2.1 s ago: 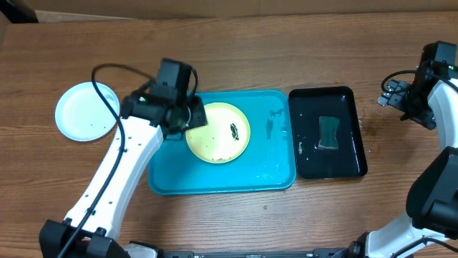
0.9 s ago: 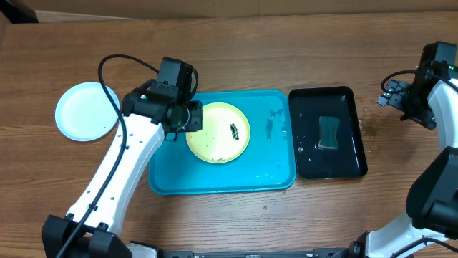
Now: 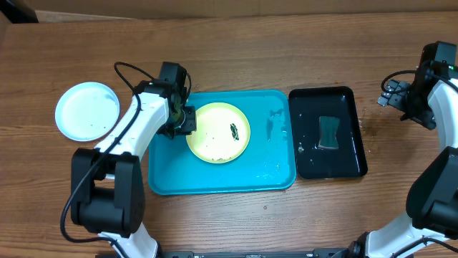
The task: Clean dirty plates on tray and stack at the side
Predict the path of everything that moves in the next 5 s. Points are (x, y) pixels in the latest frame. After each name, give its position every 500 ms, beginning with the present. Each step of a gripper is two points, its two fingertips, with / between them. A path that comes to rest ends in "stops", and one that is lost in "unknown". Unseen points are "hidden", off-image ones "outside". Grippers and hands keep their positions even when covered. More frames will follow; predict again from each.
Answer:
yellow plate: (218, 133) (218, 133) (222, 132) (226, 130) (230, 130) stops
robot's left gripper: (180, 131)/(188, 130) (186, 136)/(188, 135) (193, 133)/(193, 133) (196, 132)/(196, 132) (200, 131)/(200, 131) stops
robot's right gripper: (385, 104)/(419, 120) (385, 104)/(419, 120) (385, 104)/(419, 120) (385, 104)/(419, 120) (350, 106)/(369, 118) (324, 130)/(345, 133) (319, 132)/(345, 135) (324, 132)/(340, 134) (322, 134)/(336, 136) (328, 137)/(329, 137) (331, 135)/(331, 135)

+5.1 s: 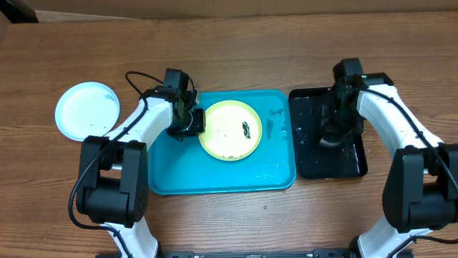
green sponge: (331, 130) (331, 121) (289, 102) (242, 115) (245, 124) (249, 133) (235, 134) (223, 128) (263, 114) (299, 104) (273, 115)
robot's right gripper: (330, 133)/(331, 133) (331, 124)/(331, 124) (285, 105)/(286, 105) (245, 117)/(245, 117) (251, 126)/(251, 126) (254, 129)/(254, 129) (235, 135)/(235, 135) (221, 137)/(221, 137) (281, 104)/(281, 104) (306, 106)/(306, 106) (272, 119)/(272, 119)

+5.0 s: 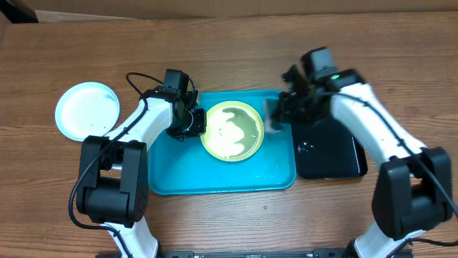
green sponge: (273, 115) (236, 128) (221, 132) (218, 128) (225, 113) (268, 120) (312, 128) (325, 132) (330, 135) stops
robot's right gripper: (272, 119)/(272, 119) (227, 136)/(227, 136) (224, 135)/(224, 135) (220, 130)/(220, 130) (230, 113)/(230, 113) (310, 106)/(310, 106) (320, 131)/(320, 131) (331, 138)/(331, 138) (326, 135)/(340, 135) (339, 101)/(370, 105) (376, 101)/(411, 115)

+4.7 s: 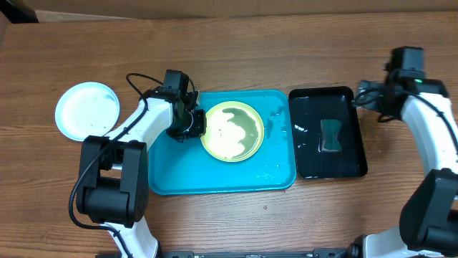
yellow plate: (233, 131) (236, 132) (238, 125) (252, 95) (287, 90) (304, 89) (320, 87) (331, 84) (332, 83) (331, 82) (332, 87)
robot's left gripper: (201, 133)/(204, 132) (209, 135)/(209, 135) (204, 124)/(204, 124) (220, 91)/(220, 91) (257, 83)/(257, 83) (275, 86)/(275, 86) (287, 83)/(288, 83) (307, 76)/(307, 76) (311, 74)/(311, 74) (310, 74)/(311, 74) (307, 79)/(307, 80)
robot's right gripper: (363, 100)/(398, 111) (376, 101)/(411, 115) stops

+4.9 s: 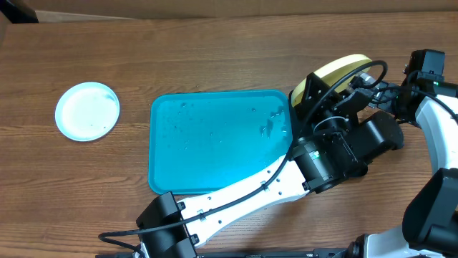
yellow plate: (332, 81) (323, 102) (273, 89) (179, 98) (90, 107) (74, 108) (79, 109) (83, 110) (87, 110) stops
robot's left gripper: (309, 75)/(310, 75) (295, 106)/(295, 106) (231, 86)/(231, 86) (124, 106)/(124, 106) (59, 129)/(59, 129) (52, 132)/(52, 132) (61, 134)/(66, 128) (83, 125)/(106, 103) (116, 109)/(142, 92) stops

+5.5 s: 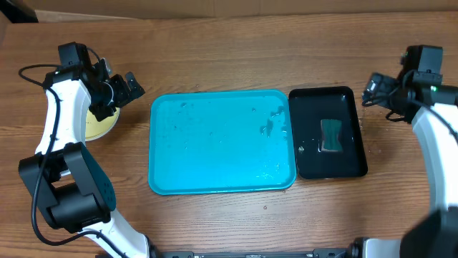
robot's left gripper: (117, 109)/(143, 91) (117, 109)/(143, 91) (117, 109)/(143, 91) (117, 109)/(143, 92) (117, 109)/(143, 92) (117, 109)/(143, 92) (117, 109)/(143, 92) (117, 109)/(143, 92) (117, 109)/(143, 92) (117, 109)/(143, 92) (133, 82)/(166, 71)
robot's right gripper: (370, 90)/(407, 102) (362, 79)/(410, 86) (413, 140)/outside (388, 144)/(436, 146) (358, 137)/(401, 133) (346, 139)/(386, 136) (332, 148)/(371, 142) stops

